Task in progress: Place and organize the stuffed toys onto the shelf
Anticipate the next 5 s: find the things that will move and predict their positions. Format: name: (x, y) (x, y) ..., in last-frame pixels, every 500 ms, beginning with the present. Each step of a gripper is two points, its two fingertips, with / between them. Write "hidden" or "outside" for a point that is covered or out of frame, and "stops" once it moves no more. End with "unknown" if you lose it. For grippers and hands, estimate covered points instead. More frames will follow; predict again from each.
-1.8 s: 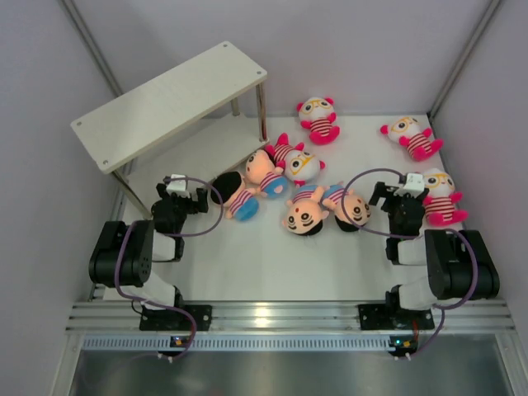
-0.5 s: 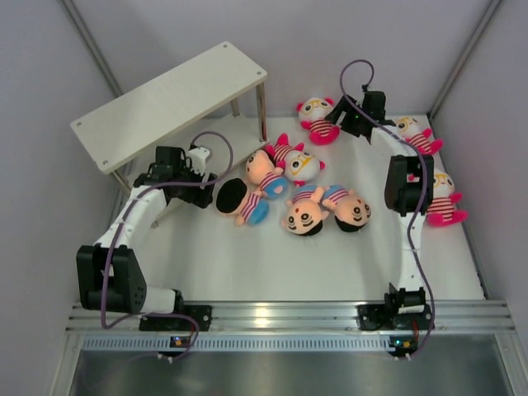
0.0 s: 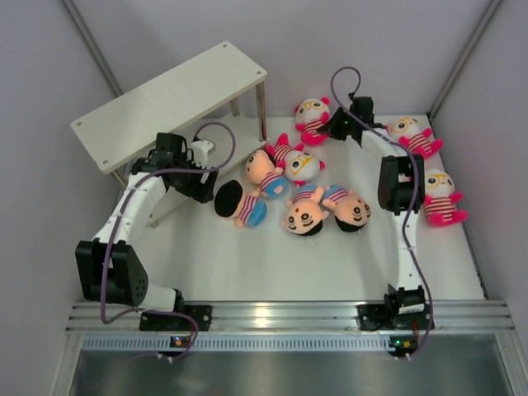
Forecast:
pink and white panda plush with glasses: (313, 120) (353, 48) (256, 95) (206, 104) (180, 115) (172, 113) (126, 95) (97, 113) (107, 119) (114, 115) (106, 114)
robot's left gripper: (193, 188)/(213, 198) (198, 165)/(219, 180) (173, 129)/(202, 156) (181, 143)/(200, 180) (174, 148)/(189, 184) (182, 157)/(182, 157) (140, 106)/(140, 106) (98, 126)/(98, 126) (130, 138)/(130, 139) (125, 132)/(125, 132) (115, 137)/(116, 137)
robot's right gripper: (318, 134)/(318, 134) (355, 80)/(357, 80) (266, 125)/(267, 124) (219, 127)/(221, 126) (200, 146)/(201, 146) (189, 148)/(191, 148) (226, 131)/(240, 129) (269, 134)/(285, 131) (276, 135)/(292, 132) stops

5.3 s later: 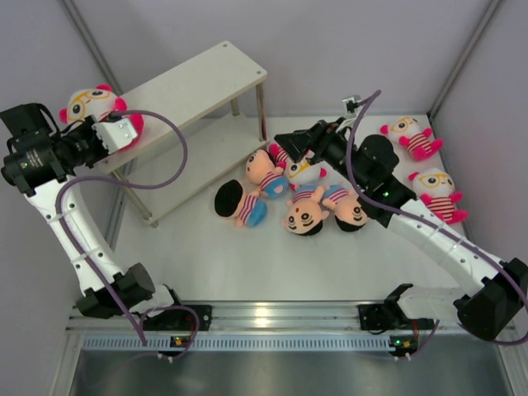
pink and white panda plush with glasses: (440, 197) (440, 197) (437, 197) (429, 191) (392, 154) (305, 116) (273, 120) (275, 118) (260, 102) (206, 70) (155, 73)
robot's left gripper: (113, 136)/(113, 137) (106, 118)/(128, 152) (114, 120)/(145, 149) (121, 133)/(153, 159) (126, 136)/(151, 150) (236, 147)/(249, 179) (251, 138)/(263, 171) (257, 129)/(263, 142) (260, 123)/(260, 123) (174, 64)/(174, 64) (143, 87)/(143, 87)
robot's right gripper: (276, 135)/(294, 132) (328, 125)/(352, 131) (453, 190)/(468, 217) (443, 207)/(450, 221) (423, 161)/(424, 162) (311, 122)/(312, 122) (291, 135)/(291, 135) (287, 136)/(287, 137) (286, 131)/(289, 137) (288, 113)/(297, 120) (295, 112)/(304, 118)

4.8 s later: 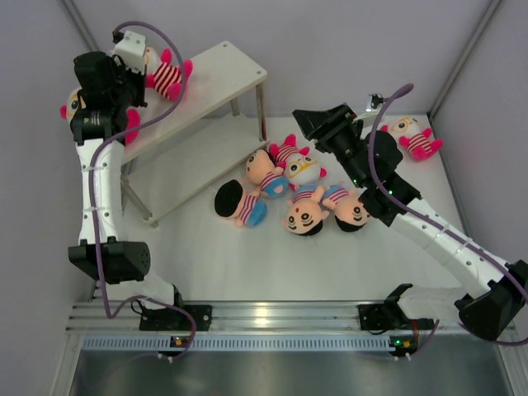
pink and white panda plush with glasses: (158, 73) (147, 73) (153, 79) (149, 83) (149, 84) (147, 90) stops
pink and white panda plush with glasses: (412, 138) (412, 138) (412, 138) (412, 138) (412, 138) (412, 138) (412, 138) (412, 138) (405, 135) (383, 97) (317, 105)
robot's left gripper: (144, 82)/(144, 82) (130, 86)/(130, 86) (137, 88)/(138, 88) (124, 73)/(147, 82) (166, 82)/(182, 92) (162, 95)/(167, 98) (145, 87)/(174, 105) (133, 74)/(170, 94) (140, 78)/(175, 98) (182, 86)/(208, 107) (288, 132)/(299, 167)
robot's right gripper: (294, 111)/(304, 118) (295, 112)/(304, 119) (294, 113)/(304, 119) (292, 117)/(305, 123) (287, 128)/(302, 133) (289, 126)/(303, 132) (337, 116)/(356, 126) (423, 139)/(436, 156) (417, 146)/(418, 146) (400, 109)/(400, 110) (333, 124)/(334, 124)

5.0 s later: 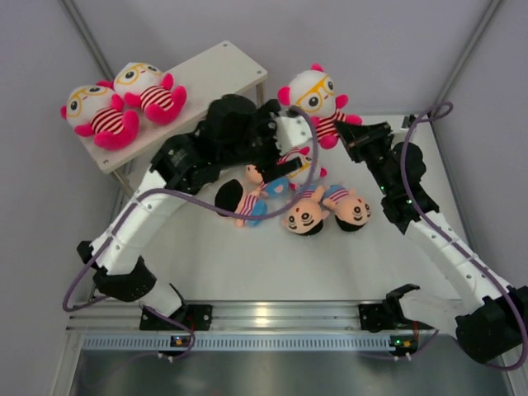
pink and white panda plush with glasses: (318, 105) (305, 109) (297, 106) (264, 92) (259, 70) (228, 53) (203, 68) (198, 70) stops
robot's left gripper: (278, 129)/(291, 164) (309, 134)/(317, 169) (316, 144)/(319, 155) (278, 101)/(278, 101) (265, 70)/(265, 70) (228, 50)/(228, 50) (202, 69)/(202, 69) (196, 67)/(204, 82) (191, 66)/(203, 86) (190, 64)/(207, 90) (203, 85)/(215, 115)
robot's right gripper: (337, 122)/(337, 123) (319, 131)/(319, 132) (324, 132)/(324, 133) (325, 122)/(329, 131) (339, 123)/(346, 131) (339, 123)/(347, 132) (340, 124)/(348, 133) (305, 117)/(324, 125) (293, 162)/(314, 165) (301, 161)/(301, 161) (325, 131)/(326, 131)

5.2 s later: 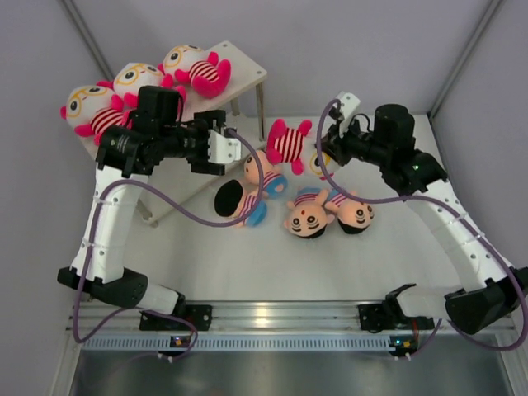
pink and white panda plush with glasses: (196, 70) (196, 70) (196, 70) (196, 70) (196, 70) (196, 70) (196, 70) (196, 70) (195, 71) (190, 74) (183, 76)
pink and white panda plush with glasses: (304, 151) (281, 212) (283, 217) (286, 217) (287, 216) (288, 189) (304, 120) (288, 50) (253, 41) (230, 51) (220, 55)
robot's left gripper: (226, 128)/(226, 160) (253, 183)/(240, 210) (256, 194)/(241, 218) (255, 196)/(240, 220) (257, 206)/(248, 218) (263, 195)/(263, 195) (301, 113)/(301, 113) (290, 40)/(290, 40) (248, 45)/(248, 45) (227, 58)/(227, 58) (218, 62)/(218, 62)
robot's right gripper: (316, 144)/(317, 143) (282, 202)/(282, 200) (284, 204)/(284, 202) (287, 203)/(287, 201) (286, 203)/(286, 202) (287, 195)/(296, 171) (372, 142)/(397, 147) (375, 145)/(401, 151) (374, 151)/(399, 157) stops

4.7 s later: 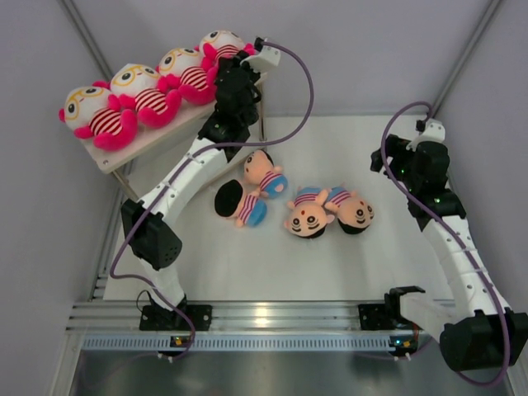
pink and white panda plush with glasses: (225, 54) (215, 56) stops
black-haired boy doll in striped shirt: (351, 210) (351, 210) (351, 210) (348, 213) (348, 179) (304, 208) (274, 231) (274, 229) (272, 223) (257, 186) (237, 143)
robot's left gripper: (223, 60)/(223, 60) (213, 63)/(213, 63) (219, 59)/(241, 76) (285, 102)/(305, 131) (244, 202)/(253, 232) (225, 211)/(228, 246) (252, 234)/(242, 258) (261, 233)/(249, 258) (260, 240)/(260, 240) (257, 188)/(257, 188) (245, 146)/(245, 146)
robot's right gripper: (374, 154)/(399, 160) (371, 155)/(397, 161) (359, 170)/(386, 178) (347, 209)/(371, 220) (359, 183)/(361, 183) (282, 201)/(283, 200) (271, 220)/(271, 218) (270, 221)/(270, 219) (268, 221)/(268, 219) (295, 178)/(310, 169) (308, 174)/(326, 163)

